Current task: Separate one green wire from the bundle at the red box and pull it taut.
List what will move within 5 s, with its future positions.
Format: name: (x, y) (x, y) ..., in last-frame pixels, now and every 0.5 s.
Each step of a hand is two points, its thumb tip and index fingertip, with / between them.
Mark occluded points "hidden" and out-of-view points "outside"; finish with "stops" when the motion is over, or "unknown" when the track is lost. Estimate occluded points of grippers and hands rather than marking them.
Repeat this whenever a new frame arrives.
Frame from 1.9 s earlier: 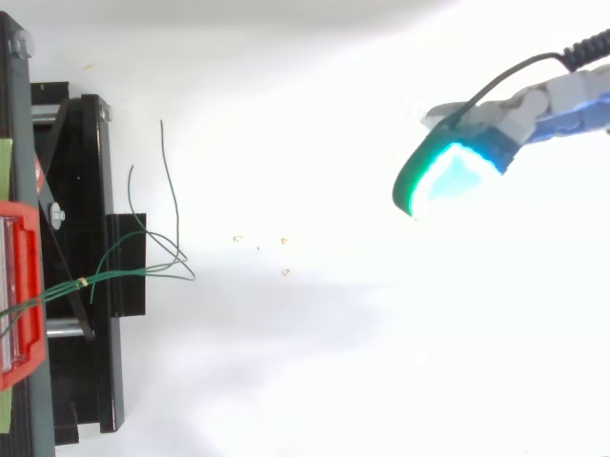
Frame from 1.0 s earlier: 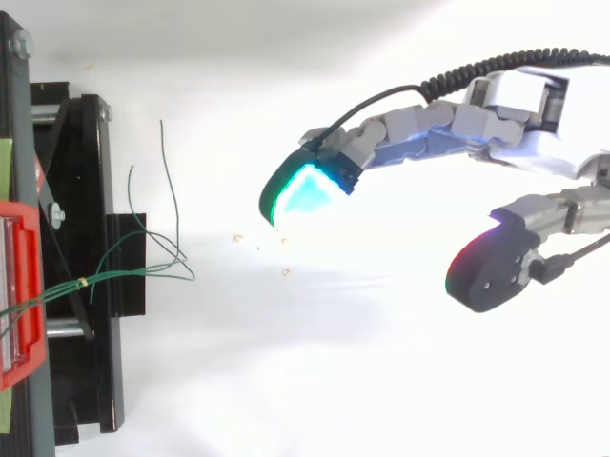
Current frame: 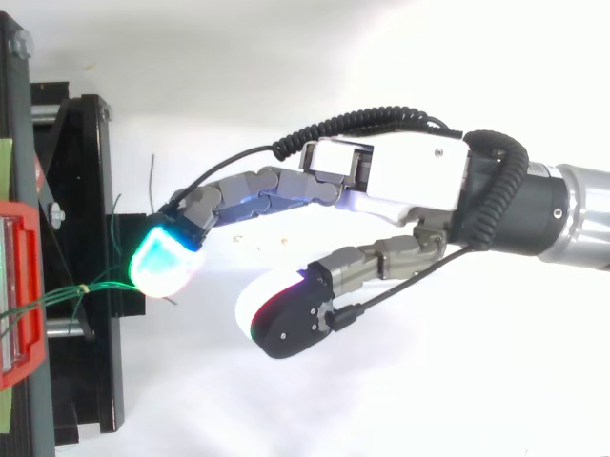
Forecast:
green wire: (135, 286) (138, 281) (140, 276) (141, 273) (139, 269) (139, 271) (139, 271) (139, 269) (140, 268) (147, 273) (153, 278)
green wire: (126, 287) (131, 282) (137, 278) (139, 276) (138, 272) (137, 273) (138, 274) (137, 272) (137, 271) (142, 276) (147, 281)
green wire: (115, 284) (121, 279) (126, 274) (129, 272) (127, 269) (127, 271) (127, 271) (126, 269) (127, 269) (132, 274) (138, 279)
robot hand with glowing fingertips: (248, 332)/(154, 291) (218, 337)/(133, 300) (187, 342)/(112, 308) (161, 354)/(93, 321) (147, 353)/(86, 321) (147, 338)/(88, 312) (146, 345)/(93, 322) (141, 329)/(94, 308) (134, 313)/(95, 294) (127, 324)/(100, 306) (120, 335)/(104, 318)

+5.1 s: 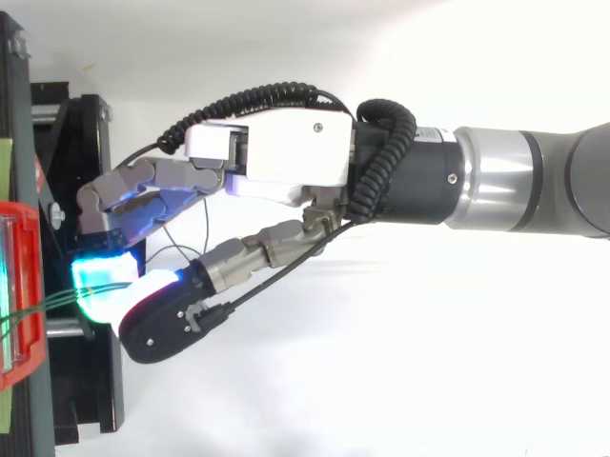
green wire: (154, 279) (161, 282) (172, 282) (171, 276) (176, 275) (172, 280) (172, 288) (174, 288) (181, 278) (186, 269) (186, 270)
green wire: (148, 282) (154, 284) (162, 284) (162, 281) (165, 281) (163, 285) (162, 292) (163, 293) (167, 287) (170, 281) (170, 279)
green wire: (139, 280) (146, 282) (154, 281) (154, 279) (158, 281) (156, 286) (155, 296) (156, 300) (157, 302) (157, 321) (157, 320)
small yellow band: (90, 290) (89, 291) (93, 291) (100, 289) (103, 291) (107, 303) (114, 296) (111, 301) (109, 308) hidden hidden
robot hand with glowing fingertips: (119, 337)/(105, 320) (114, 331)/(103, 320) (114, 328)/(107, 319) (131, 339)/(116, 317) (107, 311)/(117, 316) (121, 326)/(124, 314) (122, 330)/(130, 324) (122, 336)/(132, 328) (122, 342)/(132, 324) (154, 356)/(144, 321) (121, 323)/(141, 314)

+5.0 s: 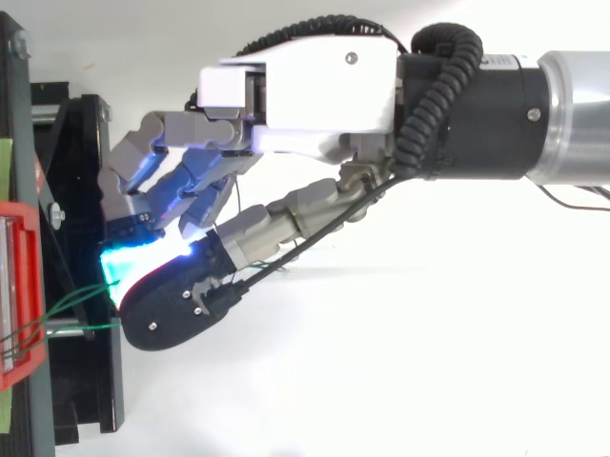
green wire: (186, 270) (186, 265) (186, 262) (188, 268) (188, 269) (184, 251) (181, 237) (183, 237) (180, 233) (178, 223) (175, 211)
green wire: (170, 279) (168, 273) (167, 272) (167, 281) (166, 287) (164, 275) (162, 266) (160, 268) (133, 286) (129, 284) (133, 275)
green wire: (157, 320) (156, 312) (154, 309) (154, 310) (154, 307) (154, 286) (154, 270) (154, 271) (143, 298) (141, 306) (143, 308)
robot hand with glowing fingertips: (121, 323)/(141, 314) (118, 310)/(142, 311) (115, 294)/(145, 305) (131, 309)/(154, 308) (141, 317)/(160, 306) (129, 290)/(153, 286) (123, 273)/(148, 270) (142, 288)/(152, 270) (168, 307)/(156, 270) (155, 283)/(157, 260) (132, 248)/(156, 248)

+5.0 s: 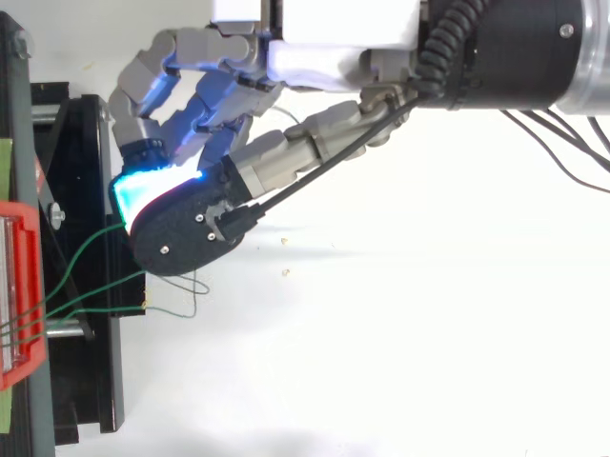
green wire: (175, 211) (185, 228) (187, 242) (189, 257) (185, 274) (187, 288) (189, 293) (187, 294) (187, 305) stops
green wire: (133, 275) (132, 270) (132, 273) (132, 277) (131, 281) (129, 292) (129, 295) (127, 299) stops
green wire: (143, 308) (140, 302) (140, 304) (140, 307) (140, 308) (138, 315) (138, 316) (136, 319) stops
small yellow band: (146, 300) (142, 293) (143, 296) (144, 300) (144, 302) (143, 309) (141, 311) hidden hidden hidden hidden
robot hand with glowing fingertips: (132, 248)/(156, 248) (154, 268)/(160, 248) (160, 273)/(166, 253) (173, 267)/(185, 263) (169, 284)/(167, 288) (165, 302)/(161, 305) (159, 303)/(161, 311) (149, 304)/(154, 319) (145, 313)/(149, 327) (142, 310)/(147, 328) (142, 308)/(147, 326)

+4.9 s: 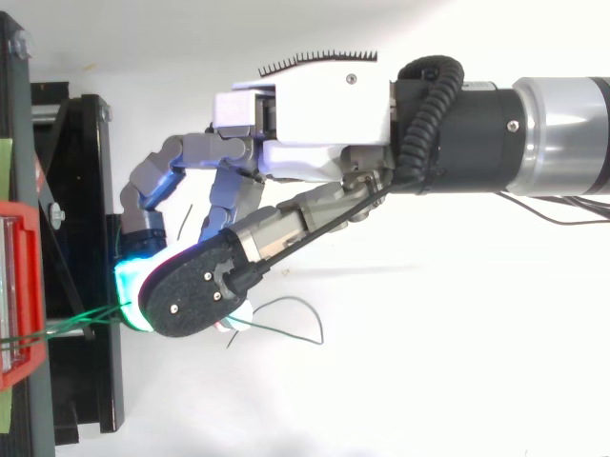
green wire: (191, 306) (190, 289) (187, 267) (186, 262) (185, 257) (184, 251) (183, 243) (180, 226) (177, 217) stops
green wire: (125, 304) (125, 297) (125, 288) (125, 288) (125, 288) (125, 287) (128, 283) (130, 280) stops
green wire: (135, 323) (137, 317) (138, 310) stops
robot hand with glowing fingertips: (142, 310)/(147, 328) (140, 299)/(145, 315) (130, 295)/(130, 299) (125, 295)/(129, 300) (120, 294)/(129, 301) (118, 294)/(131, 300) (129, 290)/(140, 293) (149, 272)/(155, 276) (154, 252)/(164, 264) (148, 235)/(167, 262) (142, 218)/(170, 260)

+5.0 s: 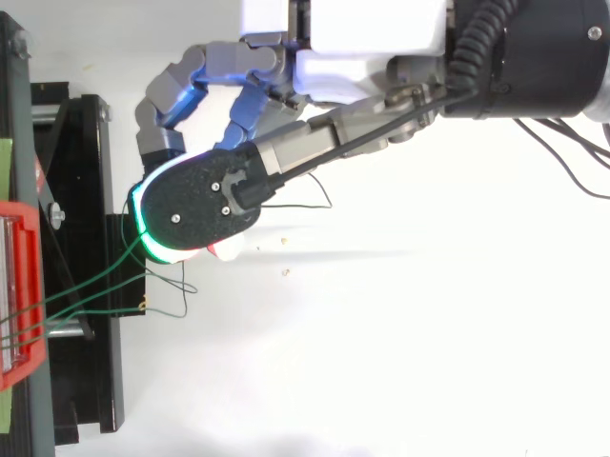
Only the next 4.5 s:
green wire: (177, 215) (178, 218) (179, 222) (180, 223) (181, 223) (182, 226) (185, 242) (190, 266) (194, 291) (194, 306)
green wire: (132, 278) (132, 278) (132, 278) (132, 278) (132, 278) (132, 278) (131, 279) (129, 280) (133, 295) (135, 304)
small yellow band: (143, 303) (143, 303) (143, 303) (143, 303) (143, 303) (143, 303) (143, 304) (149, 306) (159, 304) (161, 302)
robot hand with glowing fingertips: (142, 218)/(170, 260) (144, 226)/(170, 260) (147, 234)/(171, 260) (152, 242)/(172, 260) (159, 250)/(174, 259) (165, 253)/(178, 258) (183, 263)/(194, 265) (216, 270)/(223, 273) (236, 287)/(237, 287) (239, 302)/(237, 300)

